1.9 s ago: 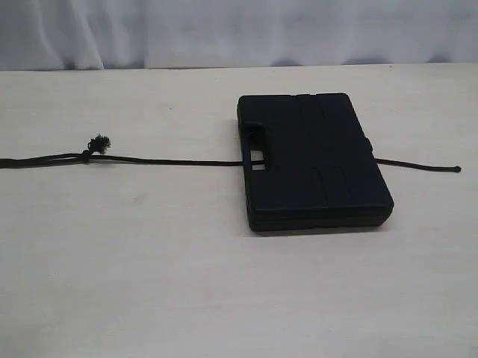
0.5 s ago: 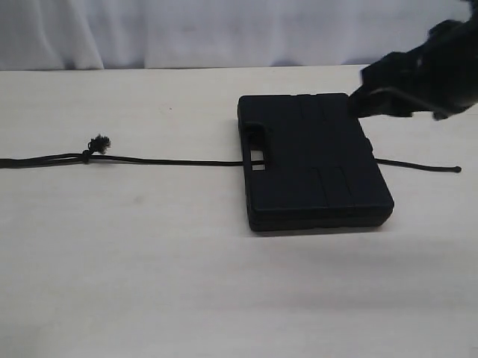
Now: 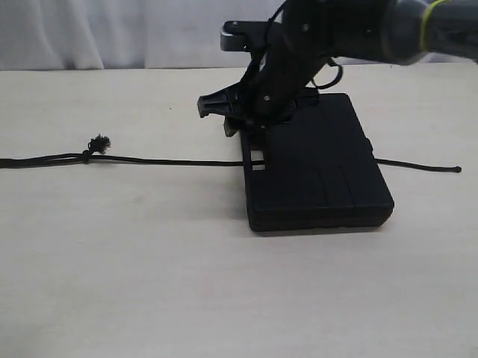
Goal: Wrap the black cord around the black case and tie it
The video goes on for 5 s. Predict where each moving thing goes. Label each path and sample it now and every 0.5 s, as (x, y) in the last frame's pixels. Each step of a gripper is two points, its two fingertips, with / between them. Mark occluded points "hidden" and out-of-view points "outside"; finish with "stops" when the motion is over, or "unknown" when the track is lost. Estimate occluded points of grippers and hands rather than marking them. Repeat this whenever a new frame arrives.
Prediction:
black case: (312, 160) (312, 160) (312, 160) (311, 158) (311, 149) (291, 140) (283, 130) (275, 133) (276, 135) (287, 134) (304, 128)
robot's right gripper: (227, 130)/(257, 127) (227, 157)/(255, 152) (232, 166)/(254, 162) (240, 166)/(250, 164) (248, 140)/(258, 138) (249, 88)/(266, 88) (256, 76)/(271, 81) (244, 75)/(254, 84) (266, 77)/(276, 86) (278, 79)/(288, 86) (303, 77)/(317, 83)

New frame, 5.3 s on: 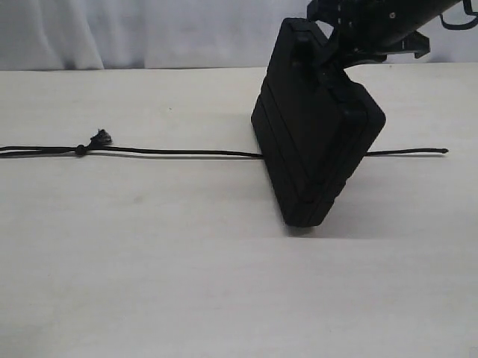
black case: (313, 125) (311, 125) (314, 125) (313, 125) (311, 125) (306, 125) (304, 127) stops
robot's right gripper: (318, 73)/(333, 77) (308, 74)/(325, 77) (309, 83)/(329, 85) (312, 79)/(333, 81) (311, 70)/(330, 72) (300, 70)/(317, 72) (301, 74)/(318, 76) (293, 76)/(311, 79) stops

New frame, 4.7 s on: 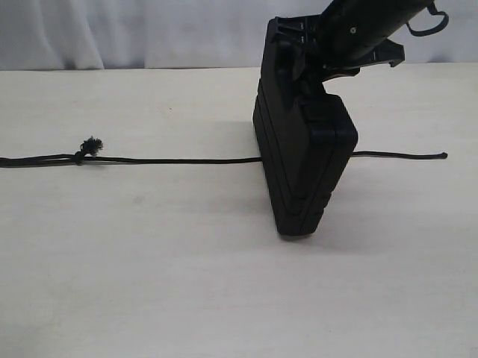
black cord: (211, 161) (211, 161) (211, 161) (211, 161) (211, 161) (211, 161) (211, 161) (211, 161) (211, 166) (233, 168) (233, 168)
robot's left gripper: outside outside outside outside outside (31, 118)/(31, 118) (21, 152)/(41, 181) (55, 147)/(59, 172) (80, 177)/(81, 177) (134, 177)/(153, 170) (127, 158)/(116, 186)

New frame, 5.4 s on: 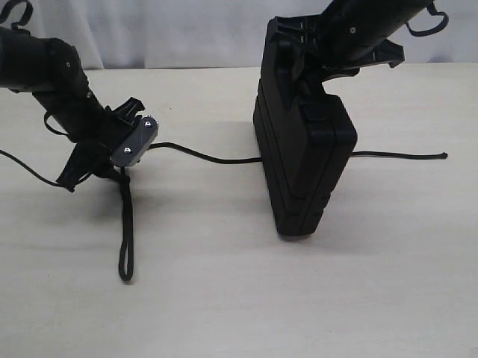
black cord: (233, 168) (241, 166) (262, 150) (275, 132) (280, 122) (290, 117) (304, 119) (315, 124) (322, 126) (328, 126) (331, 132)
robot's left gripper: (136, 159)/(119, 181) (128, 172)/(118, 185) (162, 158)/(162, 164) (164, 90)/(168, 95) (185, 93)/(188, 99) (188, 59)/(192, 66) (218, 55)/(221, 62) (250, 68)/(253, 76) (263, 74)/(265, 82) (269, 86)/(272, 94) (280, 89)/(283, 98)

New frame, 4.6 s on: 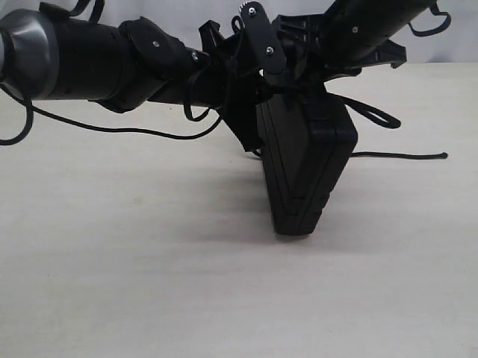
black cord: (329, 126) (331, 133) (326, 129) (330, 130) (328, 131) (325, 135) (324, 138) stops
robot's left gripper: (269, 86)/(272, 94) (294, 85)/(297, 94) (299, 76)/(305, 96) (274, 97)/(273, 141) (237, 87)/(241, 107) (262, 97)/(263, 98) (271, 103)/(272, 104) (246, 83)/(256, 120) (204, 87)/(215, 121) (247, 102)/(253, 116) (259, 116)/(260, 117)

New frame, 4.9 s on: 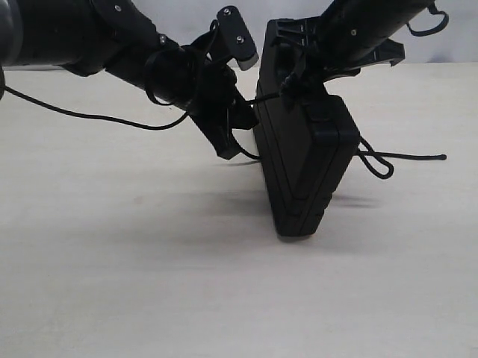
black case: (303, 131) (303, 131) (303, 131) (303, 131) (303, 131) (287, 134) (271, 137) (264, 150) (271, 177) (276, 192) (276, 192)
black cord: (320, 138) (321, 138) (321, 139) (320, 139) (320, 139) (311, 143) (303, 148) (302, 155) (314, 167) (320, 174) (320, 174)
robot's left gripper: (253, 116)/(255, 123) (275, 111)/(275, 111) (271, 101)/(273, 131) (257, 85)/(260, 114) (265, 99)/(266, 100) (291, 102)/(291, 104) (236, 46)/(247, 83) (177, 44)/(190, 76) (180, 40)/(195, 71) (186, 58)/(198, 89) (261, 154)/(262, 188)
robot's right gripper: (293, 76)/(311, 78) (293, 77)/(310, 79) (293, 77)/(310, 79) (293, 78)/(310, 79) (293, 78)/(310, 80) (295, 78)/(312, 80) (285, 81)/(301, 84) (195, 166)/(205, 166) (187, 177)/(221, 170) (314, 123)/(347, 117) (406, 147)/(434, 160)

